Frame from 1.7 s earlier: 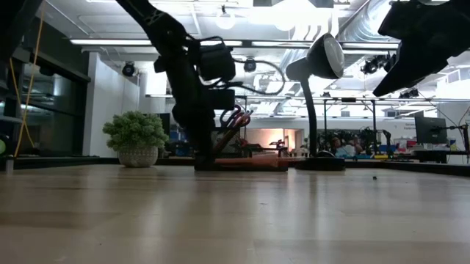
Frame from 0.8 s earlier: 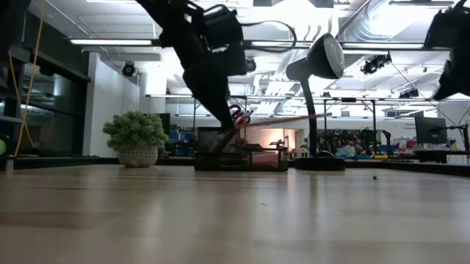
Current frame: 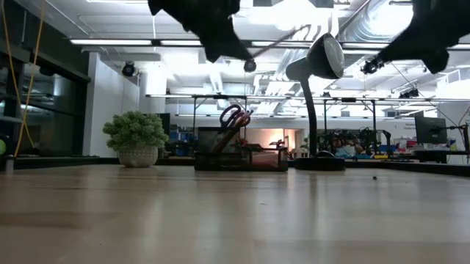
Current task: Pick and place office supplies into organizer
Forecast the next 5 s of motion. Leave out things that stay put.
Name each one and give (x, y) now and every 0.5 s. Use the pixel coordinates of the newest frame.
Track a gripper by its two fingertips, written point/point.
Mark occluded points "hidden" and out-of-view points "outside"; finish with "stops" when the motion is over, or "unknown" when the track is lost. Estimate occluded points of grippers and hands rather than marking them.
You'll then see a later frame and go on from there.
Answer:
orange pencil: (278, 43) (284, 22) (285, 20) (285, 19) (285, 19) (285, 19) (285, 19) (287, 25) (266, 32) (242, 41) (224, 77)
robot's left gripper: (249, 59)/(249, 59) (261, 41)/(261, 41) (263, 37)/(263, 37) (263, 37)/(263, 37) (263, 37)/(263, 37) (263, 37)/(263, 37) (262, 39)/(262, 39) (259, 46)/(259, 41) (230, 27)/(233, 23) (203, 10)/(206, 7) (172, 18)/(174, 15)
robot's right gripper: (379, 58)/(380, 60) (355, 1)/(356, 13) outside/(333, 1) outside outside outside outside outside (303, 1)/(303, 2) (260, 8)/(260, 9) (229, 47)/(230, 48)

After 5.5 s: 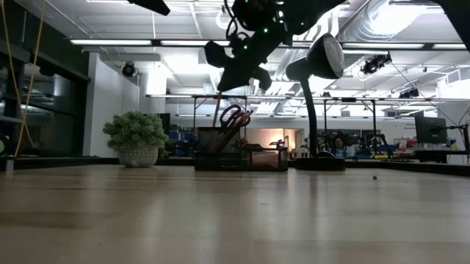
orange pencil: (215, 119) (218, 128) (221, 132) stops
robot's left gripper: (168, 15)/(169, 13) (169, 16)/(170, 15) (170, 20)/(172, 20) (161, 18)/(162, 15) (139, 41)/(140, 37) (134, 37)/(134, 36) (125, 40)/(125, 40) (124, 60)/(124, 60) (122, 72)/(122, 71) stops
robot's right gripper: (219, 88)/(220, 88) (217, 102)/(224, 106) (238, 81)/(246, 86) (257, 52)/(258, 52) (263, 75)/(263, 75) (269, 74)/(269, 74) (282, 67)/(282, 67) (312, 64)/(312, 64) (363, 74)/(363, 74) (382, 57)/(382, 57) (363, 70)/(363, 70)

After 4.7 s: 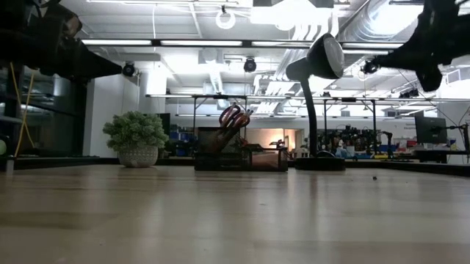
robot's right gripper: (378, 64)/(378, 64) (361, 67)/(361, 67) stops

